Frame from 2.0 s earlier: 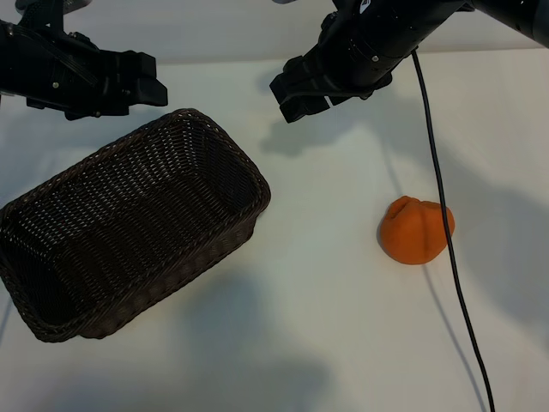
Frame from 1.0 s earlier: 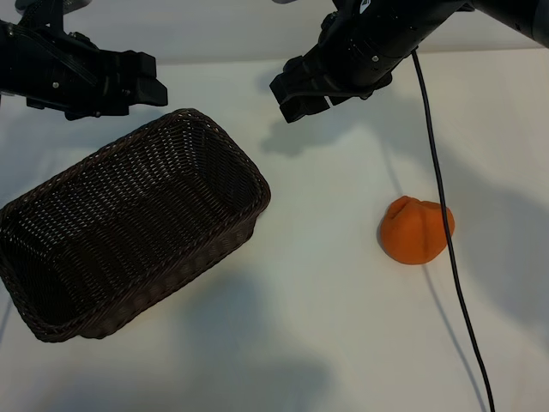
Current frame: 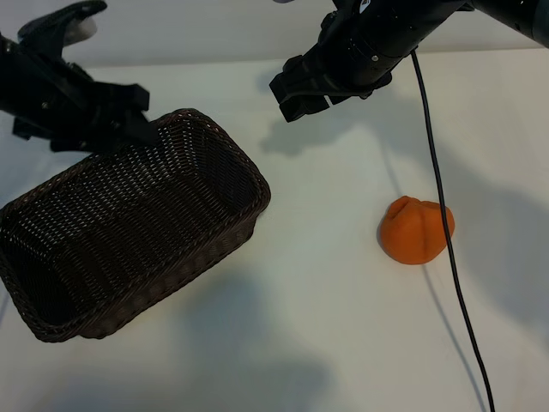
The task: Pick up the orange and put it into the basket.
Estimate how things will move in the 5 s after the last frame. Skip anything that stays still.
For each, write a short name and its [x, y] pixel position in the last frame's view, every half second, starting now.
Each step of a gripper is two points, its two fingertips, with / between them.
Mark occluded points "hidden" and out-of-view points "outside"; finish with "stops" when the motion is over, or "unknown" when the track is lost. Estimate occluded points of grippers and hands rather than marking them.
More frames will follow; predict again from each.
dark brown wicker basket: [134, 224] [134, 224] [134, 224] [134, 224] [134, 224] [134, 224] [135, 223] [137, 222] [158, 221] [191, 236] [188, 235]
robot's left gripper: [121, 147]/[158, 139] [59, 178]/[102, 166] outside outside outside outside/[39, 265] [17, 294]/[50, 275] [25, 290]/[44, 278] [61, 279]/[72, 272] [89, 271]/[99, 265] [79, 254]/[89, 250]

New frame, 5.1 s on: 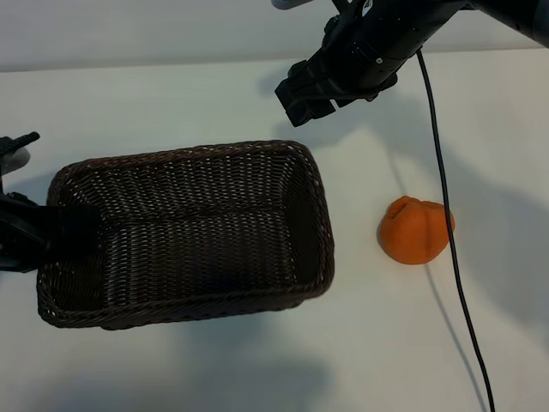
dark brown wicker basket: [186, 234] [185, 212] [193, 189] [226, 165] [234, 154] [251, 165] [260, 167] stops
robot's left gripper: [81, 252]/[91, 249] [80, 220]/[90, 217] [90, 195]/[99, 193] [136, 174]/[145, 171] [140, 163]/[148, 160] [165, 173]/[174, 171] [160, 180]/[192, 168] [159, 172]/[193, 160] [133, 136]/[166, 124] [88, 93]/[127, 82] [91, 87]/[131, 74]
robot's right gripper: [294, 119]/[331, 103] [294, 119]/[332, 104] [295, 121]/[332, 105] [295, 121]/[333, 106] [296, 123]/[333, 108] [296, 124]/[334, 108] [296, 124]/[334, 109] [296, 124]/[334, 109] [296, 124]/[334, 109] [296, 122]/[333, 106] [401, 100]/[445, 84]

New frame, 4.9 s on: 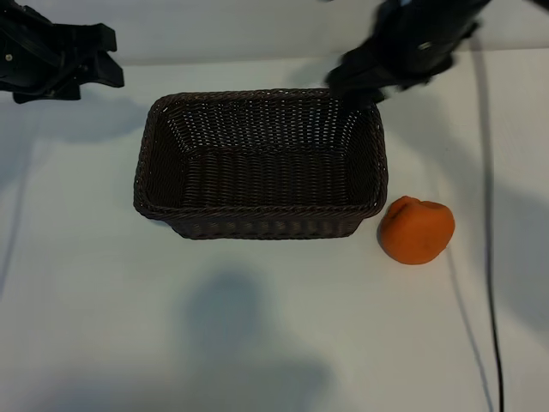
soft toy orange: [416, 230] [416, 230] [416, 230] [416, 230] [416, 230] [416, 230] [418, 228] [420, 225] [422, 222] [441, 183] [438, 150]
robot's right gripper: [356, 106]/[396, 88] [447, 103]/[488, 91] [440, 165]/[478, 154] [439, 187]/[476, 176] [425, 192]/[461, 182] [427, 215]/[461, 205] [407, 216]/[440, 206] [404, 223]/[426, 216] [416, 218]/[419, 217] [452, 157]/[456, 156] [455, 130]/[458, 129]

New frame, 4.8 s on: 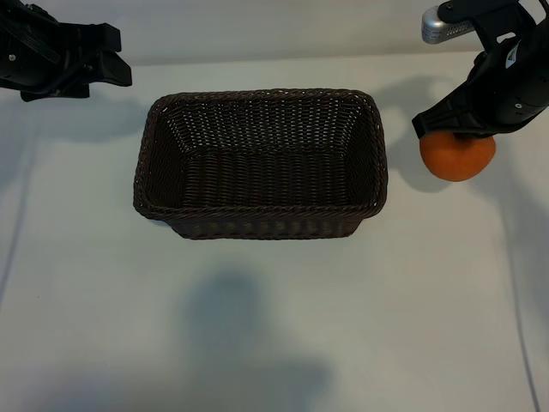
soft toy orange: [456, 148] [400, 155] [343, 161] [298, 169] [300, 181] [299, 185] stops
robot's left gripper: [93, 87]/[132, 76] [93, 87]/[133, 76] [94, 87]/[133, 76] [94, 88]/[133, 78] [94, 88]/[133, 77] [94, 88]/[133, 77] [94, 89]/[133, 79] [94, 89]/[134, 79] [109, 88]/[146, 79] [129, 88]/[166, 82] [129, 88]/[166, 82]
robot's right gripper: [458, 131]/[461, 130] [420, 127]/[424, 126] [331, 114]/[334, 113] [292, 156]/[295, 155] [292, 171]/[296, 169] [275, 178]/[306, 160] [263, 147]/[297, 128] [291, 135]/[325, 111] [297, 116]/[331, 90] [295, 119]/[330, 94] [296, 119]/[332, 95]

